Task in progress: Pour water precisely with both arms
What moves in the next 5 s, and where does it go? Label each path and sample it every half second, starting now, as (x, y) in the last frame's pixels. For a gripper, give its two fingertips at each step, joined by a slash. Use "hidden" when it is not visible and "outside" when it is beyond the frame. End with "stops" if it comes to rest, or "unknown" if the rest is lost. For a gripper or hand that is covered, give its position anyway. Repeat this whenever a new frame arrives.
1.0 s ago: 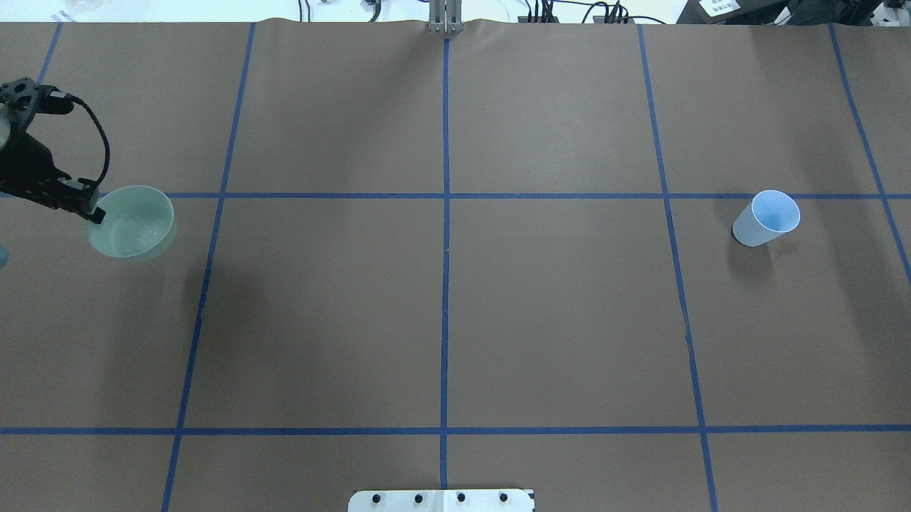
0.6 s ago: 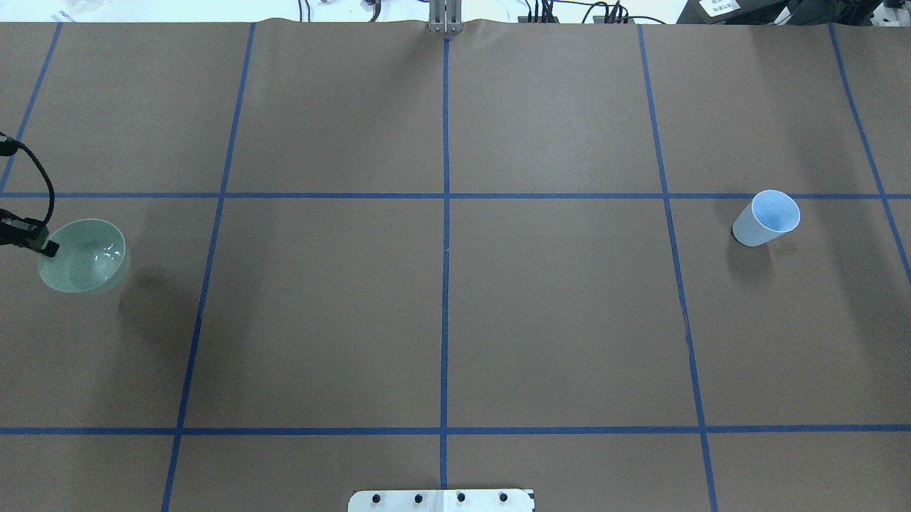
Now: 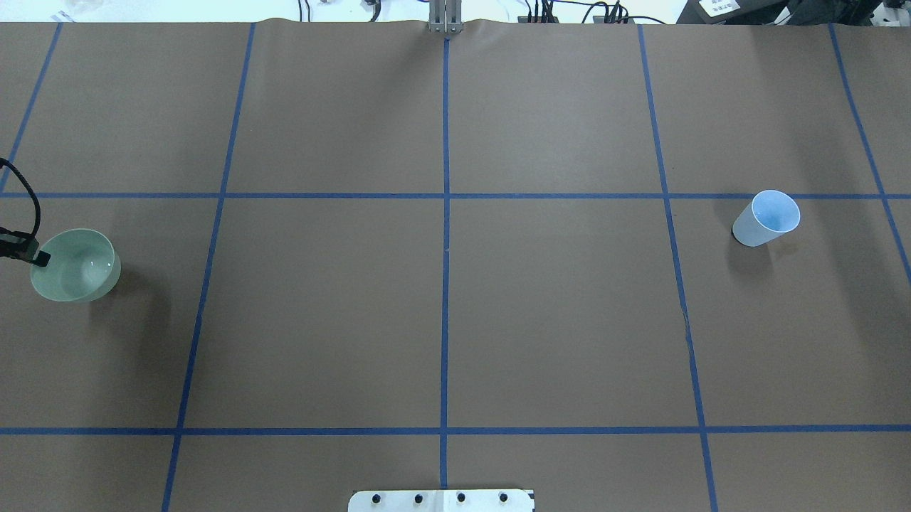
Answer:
robot's left gripper: (43, 262)/(44, 262) (46, 258)/(52, 259) (6, 229)/(47, 234) outside outside outside outside outside outside outside outside

